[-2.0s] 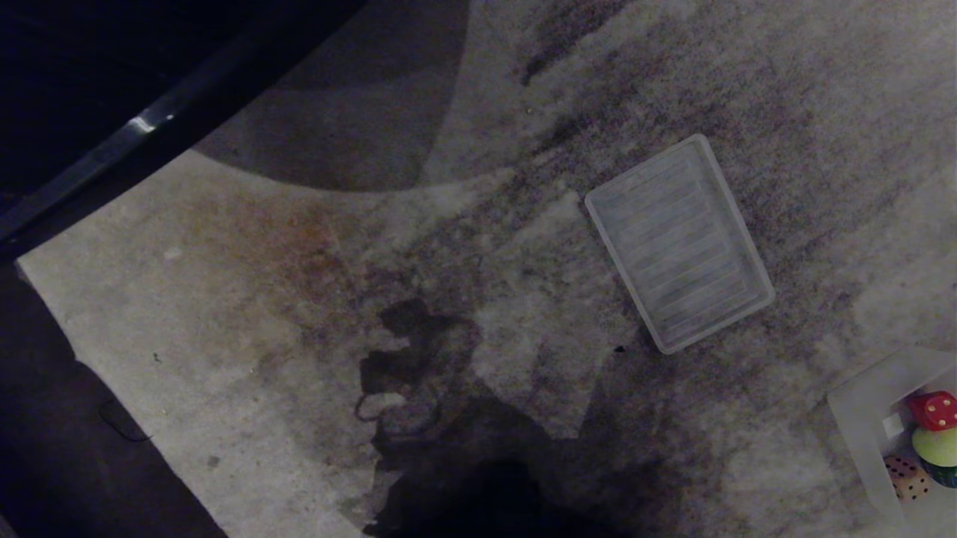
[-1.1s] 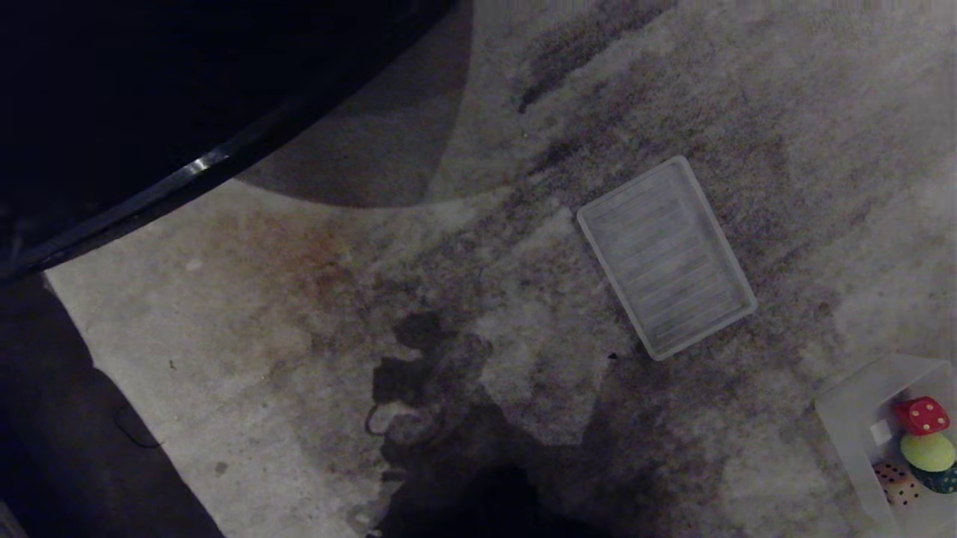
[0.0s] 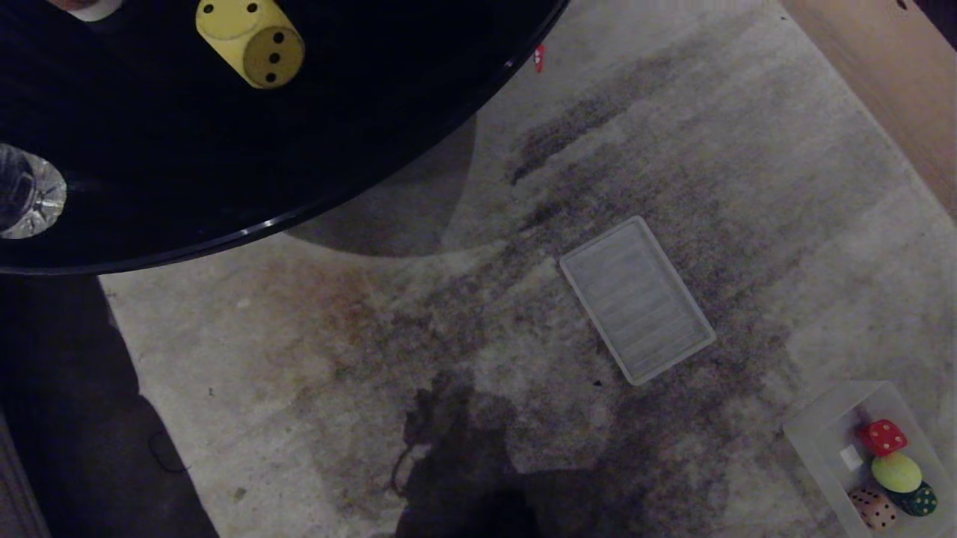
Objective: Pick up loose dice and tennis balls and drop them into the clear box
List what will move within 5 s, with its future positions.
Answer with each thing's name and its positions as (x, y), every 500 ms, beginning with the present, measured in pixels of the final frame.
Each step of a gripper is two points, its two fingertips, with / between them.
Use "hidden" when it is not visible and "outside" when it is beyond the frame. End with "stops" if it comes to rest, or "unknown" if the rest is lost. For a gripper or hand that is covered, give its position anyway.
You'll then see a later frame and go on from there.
red die with white dots: (881, 438) (868, 449) (859, 461) (848, 469) (798, 422) (711, 358) (638, 323) (644, 310) (655, 290) (670, 271) (687, 252)
yellow die with black dots: (250, 36) (301, 84) (326, 116) (343, 149) (237, 181) (67, 259) hidden hidden hidden hidden hidden

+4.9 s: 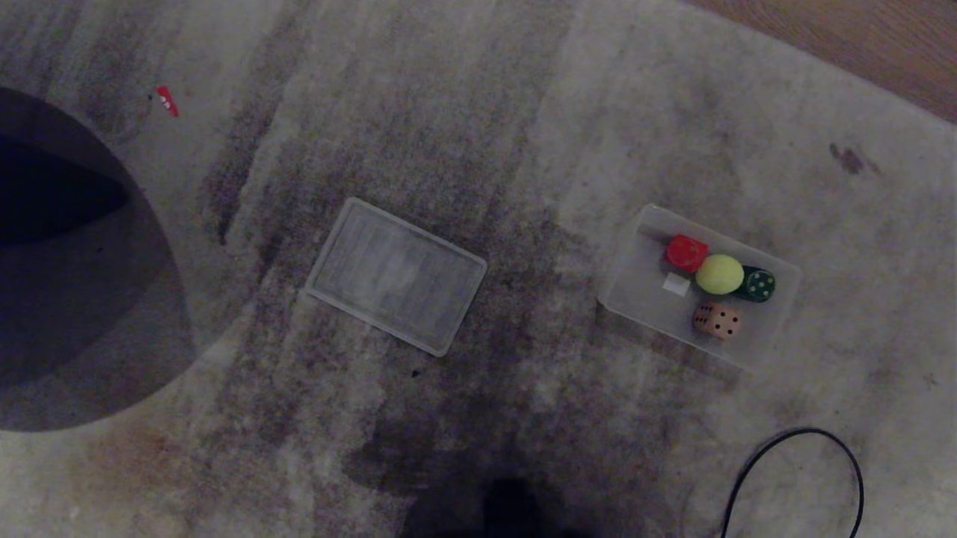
yellow-green tennis ball: hidden hidden hidden (930, 387) (873, 359) (767, 306) (686, 269) (662, 254) stops
red die with white dots: (685, 254) (704, 237) stops
robot's right gripper: outside outside outside outside (814, 352)/(852, 369) (713, 308)/(742, 323) (701, 321)/(748, 340) (757, 358)/(803, 372) (899, 482)/(901, 482) outside outside

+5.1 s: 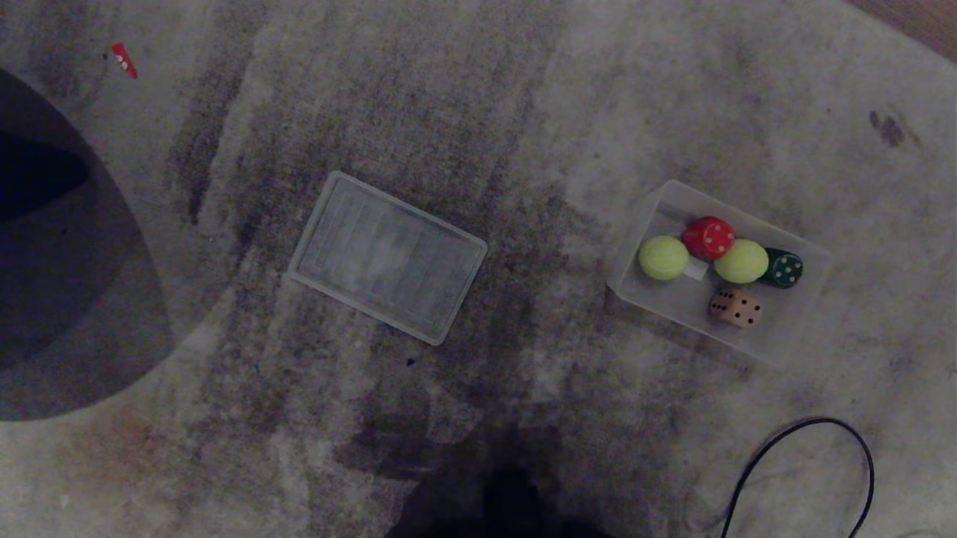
yellow-green tennis ball: (662, 257) (662, 257) (658, 262) (643, 280) (630, 297) (620, 315) (613, 333) (606, 353) (601, 372) (598, 391) (596, 412)
red die with white dots: (709, 238) (709, 238) (703, 242) (682, 262) (665, 282) (653, 301) (644, 320) (637, 341) (630, 361) (625, 381) (621, 402)
yellow die with black dots: hidden hidden hidden hidden hidden hidden hidden hidden (10, 368) (39, 372) (70, 378)

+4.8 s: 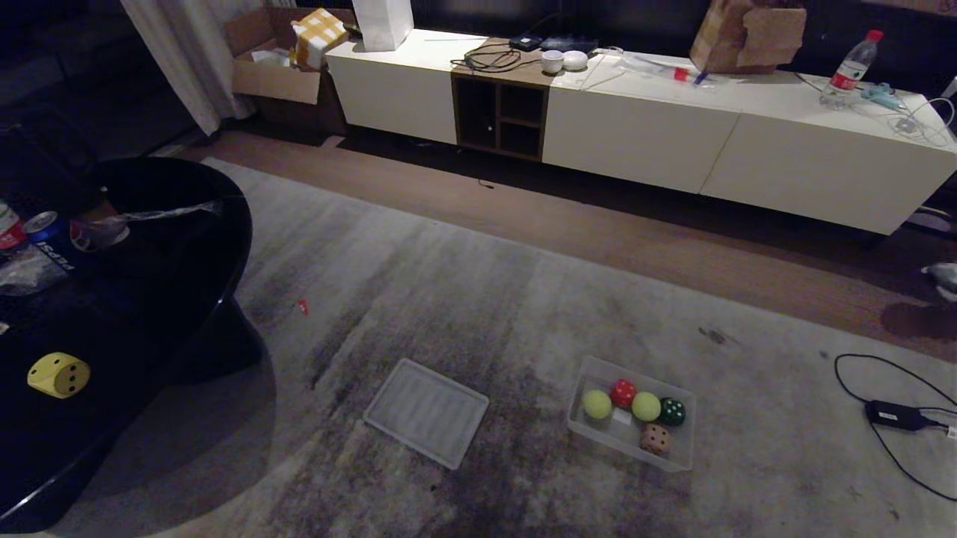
yellow-green tennis ball: (597, 403) (595, 426) (593, 446) (593, 460) (627, 472) (704, 511) hidden hidden hidden hidden hidden
red die with white dots: (622, 393) (620, 415) (618, 436) (618, 450) (653, 465) (735, 509) hidden hidden hidden hidden hidden
yellow die with black dots: (58, 375) (87, 383) (111, 392) (127, 397) (189, 368) (303, 324) (416, 295) (518, 286) (591, 291) (624, 304) (636, 323)

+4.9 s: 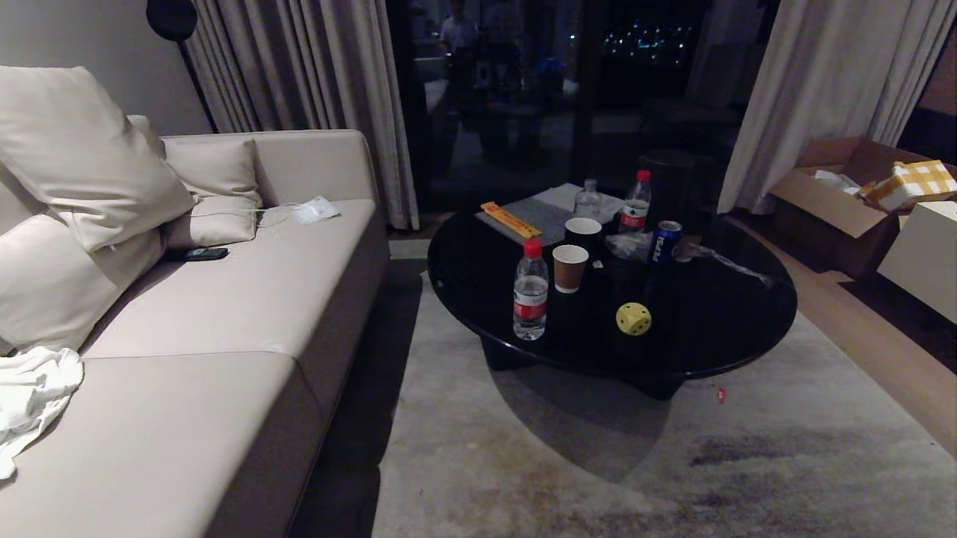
yellow die with black dots: (634, 318) (652, 353) (679, 401) (699, 438) (706, 450) (710, 457) (719, 474) stops
robot's right gripper: outside outside outside outside outside outside outside outside (855, 459)/(856, 459) (733, 426)/(734, 426) (705, 429)/(742, 417)

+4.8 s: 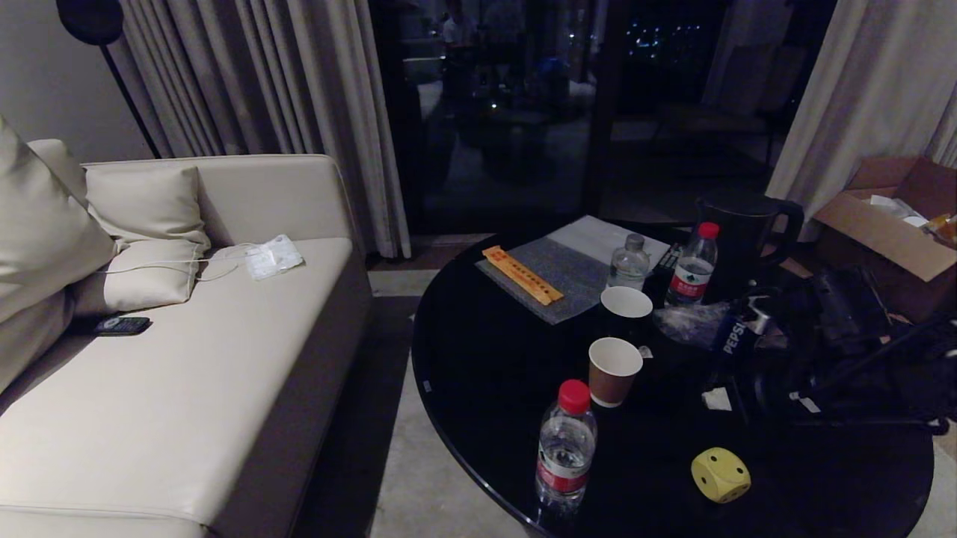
yellow die with black dots: (719, 474) (719, 474) (719, 474) (719, 474) (721, 473) (758, 481) (833, 499) (902, 516) hidden hidden hidden
robot's right gripper: (707, 424)/(734, 421) (711, 448)/(752, 422) (702, 499)/(744, 464) (699, 511)/(742, 475) (692, 508)/(730, 477) (705, 497)/(728, 479) (745, 460)/(779, 447) (856, 535)/(902, 527) outside outside outside

